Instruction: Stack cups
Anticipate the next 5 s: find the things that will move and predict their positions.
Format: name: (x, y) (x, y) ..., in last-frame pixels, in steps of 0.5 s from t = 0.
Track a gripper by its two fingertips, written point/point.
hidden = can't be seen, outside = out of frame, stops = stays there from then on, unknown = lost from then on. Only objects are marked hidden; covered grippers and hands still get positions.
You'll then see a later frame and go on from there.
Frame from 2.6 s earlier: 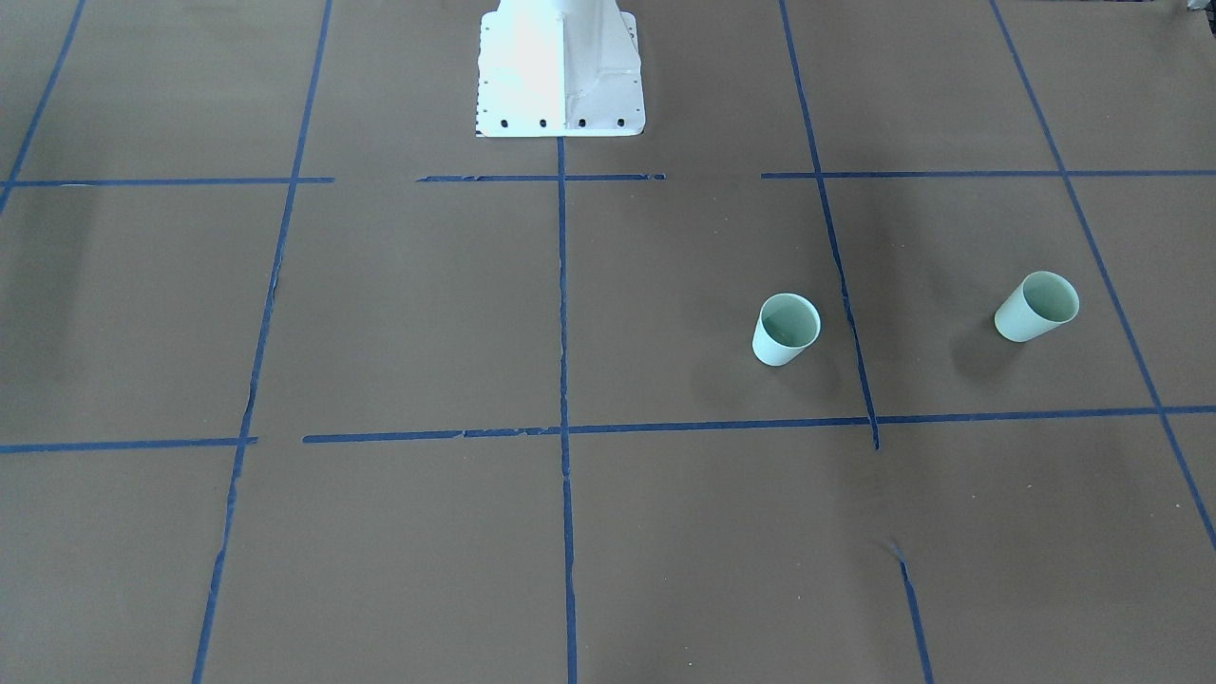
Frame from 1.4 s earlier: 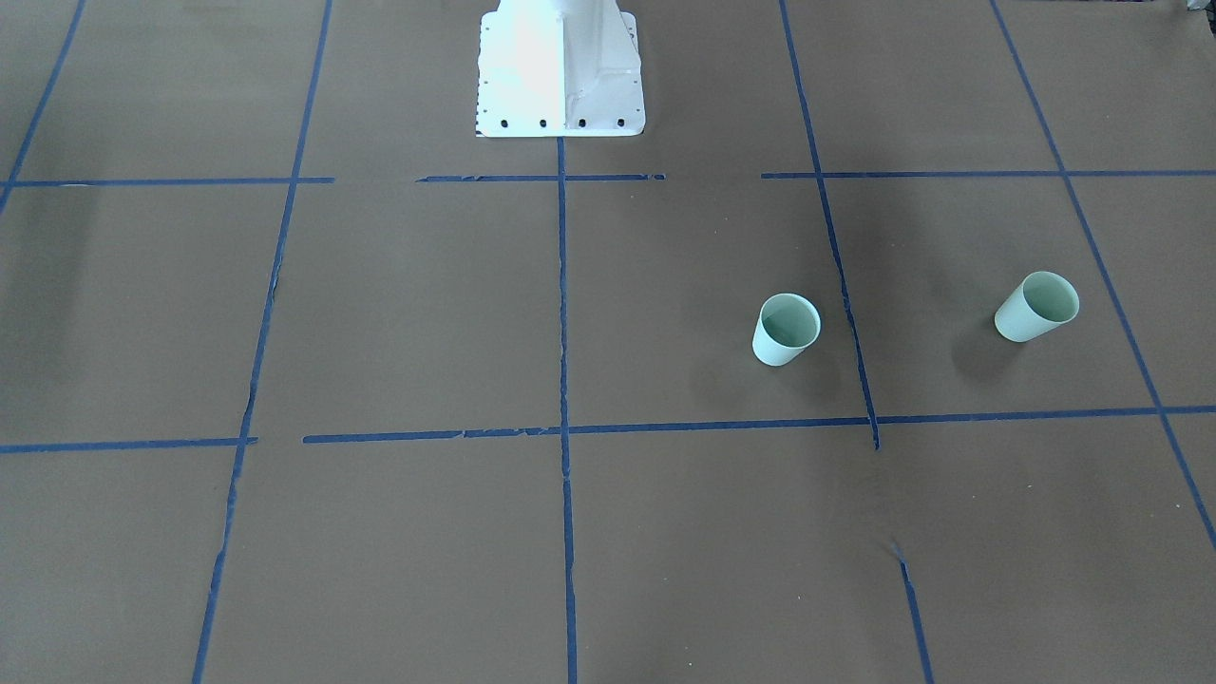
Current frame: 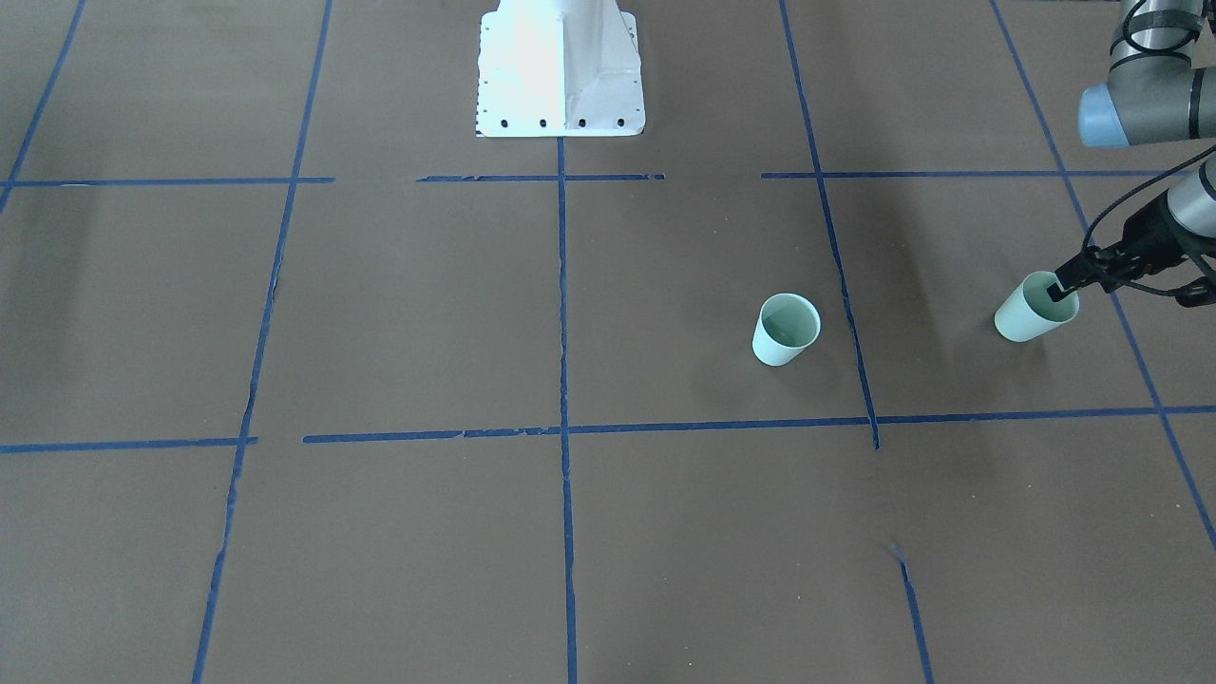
mint green cup: (1036, 306) (1022, 296) (1009, 286) (971, 283) (877, 296) (841, 304) (813, 311) (804, 316) (795, 321) stops
robot's left gripper: (1099, 286)/(1049, 294) (1076, 294)/(1055, 297) (1046, 281)/(1044, 281) (1004, 271)/(1002, 271) (883, 282)/(882, 283) (843, 294)/(842, 295) (833, 290)/(831, 291) (829, 287)/(827, 289) (838, 279)/(815, 292) (901, 272)/(850, 288) (1107, 281)/(1042, 279)

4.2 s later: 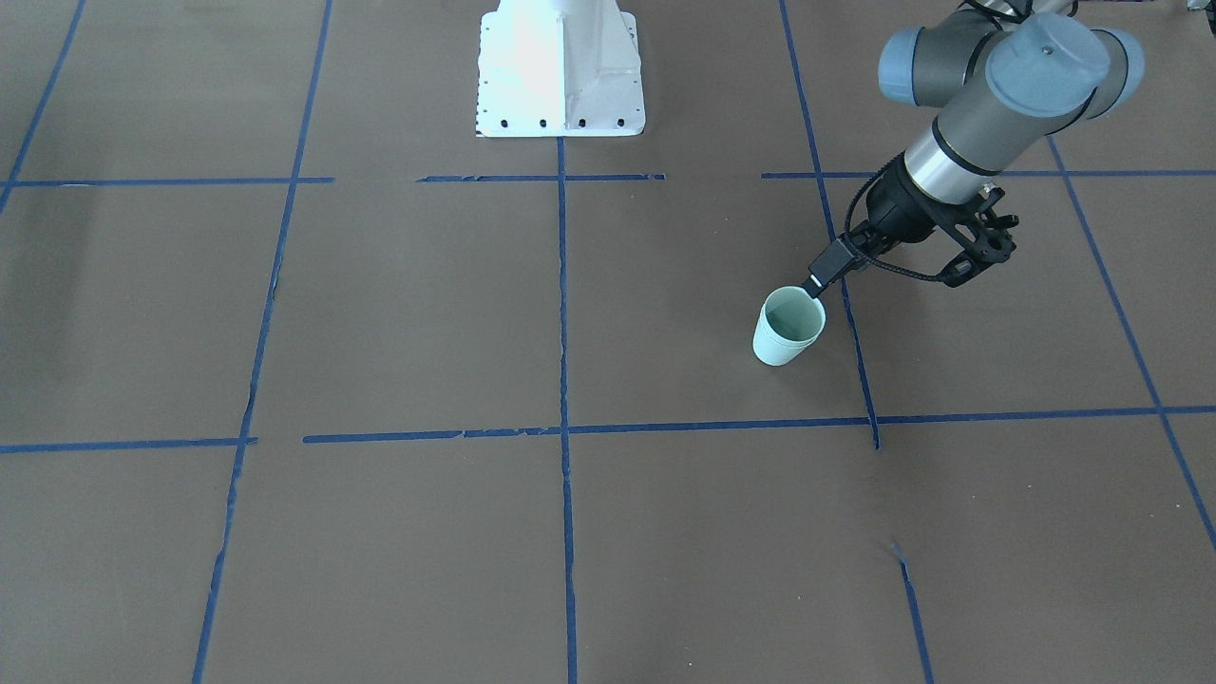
robot's left gripper: (850, 270)/(811, 291) (987, 280)/(929, 287) (1208, 278)/(1138, 272) outside outside outside outside outside outside stops

